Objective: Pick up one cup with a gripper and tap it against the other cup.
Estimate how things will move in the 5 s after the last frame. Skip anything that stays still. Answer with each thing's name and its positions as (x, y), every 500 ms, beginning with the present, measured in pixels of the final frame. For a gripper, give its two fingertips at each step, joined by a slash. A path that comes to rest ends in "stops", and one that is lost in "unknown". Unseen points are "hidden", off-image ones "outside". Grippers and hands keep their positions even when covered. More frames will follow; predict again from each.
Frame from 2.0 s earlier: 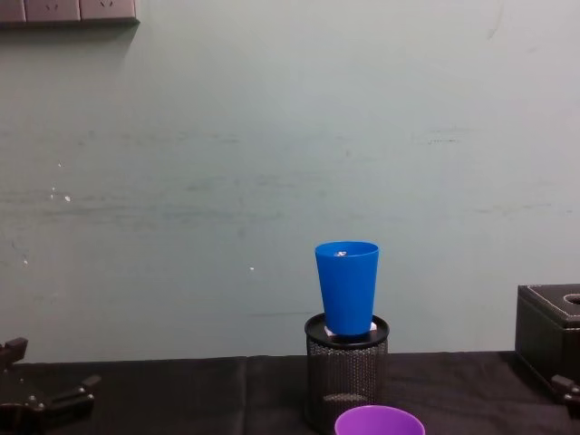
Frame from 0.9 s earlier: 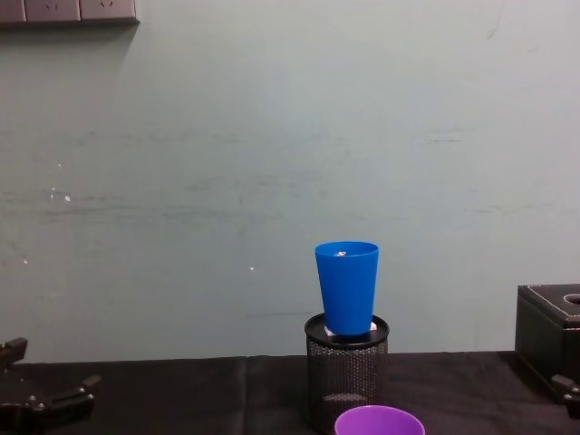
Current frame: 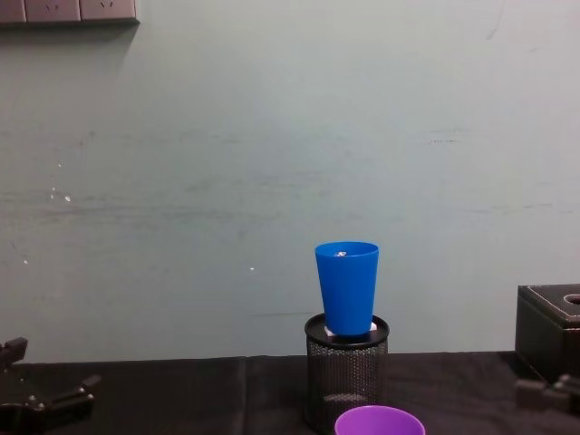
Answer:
purple plastic cup: (380, 426) (380, 426) (374, 425) (369, 423) (373, 423) (375, 423) (373, 415) (369, 387) (364, 310) stops
robot's right gripper: outside/(521, 392) outside/(450, 425) outside/(412, 428) outside/(390, 424) outside/(388, 413) outside/(384, 405) outside/(378, 410) (339, 362)/(371, 333) (333, 275)/(365, 252) stops

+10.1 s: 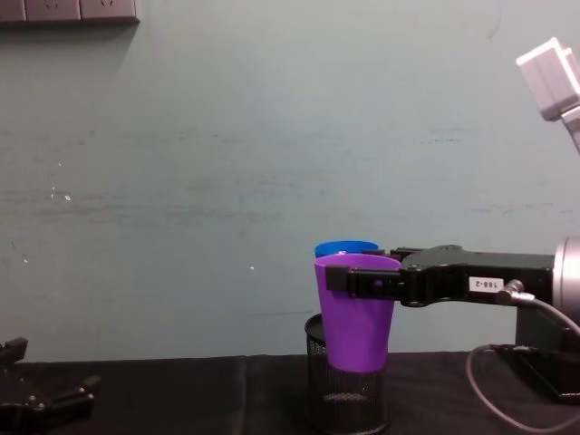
purple plastic cup: (358, 310) (360, 300) (360, 289) (355, 279) (341, 271) (330, 273) (324, 274) (335, 269) (338, 264) stops
blue plastic cup: (347, 286) (347, 286) (342, 285) (333, 283) (332, 284) (338, 285) (339, 285) (341, 280) stops
robot's right gripper: (329, 278)/(362, 261) (333, 265)/(366, 252) (339, 262)/(373, 250) (332, 250)/(365, 239) (314, 238)/(348, 227) (303, 247)/(337, 235) (298, 244)/(331, 232) (311, 240)/(345, 227) (313, 234)/(346, 222) stops

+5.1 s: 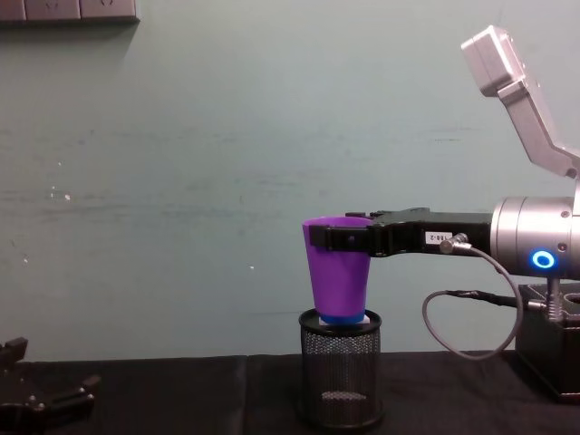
purple plastic cup: (338, 264) (338, 264) (338, 264) (338, 264) (338, 264) (338, 264) (338, 264) (339, 267) (352, 287) (372, 356) (377, 381)
robot's right gripper: (313, 235)/(346, 223) (313, 235)/(346, 223) (313, 235)/(346, 223) (313, 235)/(346, 223) (313, 235)/(346, 223) (313, 235)/(346, 223) (313, 235)/(346, 223) (312, 236)/(345, 223) (323, 245)/(356, 229) (344, 346)/(379, 314) outside/(398, 396)

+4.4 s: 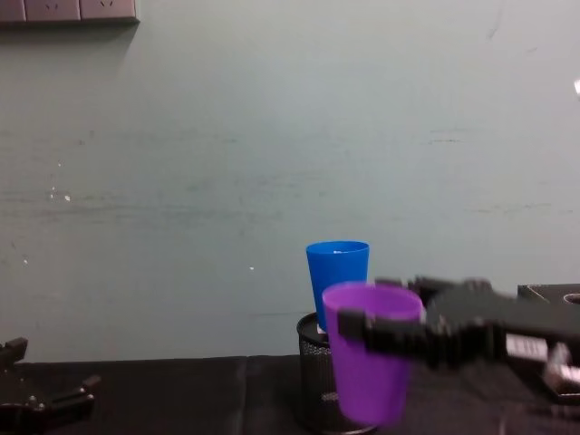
purple plastic cup: (372, 351) (376, 376) (381, 402) (385, 422) (386, 424) stops
robot's right gripper: (339, 317)/(374, 288) (360, 430)/(395, 390) outside/(393, 409) outside/(388, 408) outside/(396, 402) (344, 427)/(394, 375) (412, 323)/(473, 291) (506, 384)/outside (515, 402)/outside stops

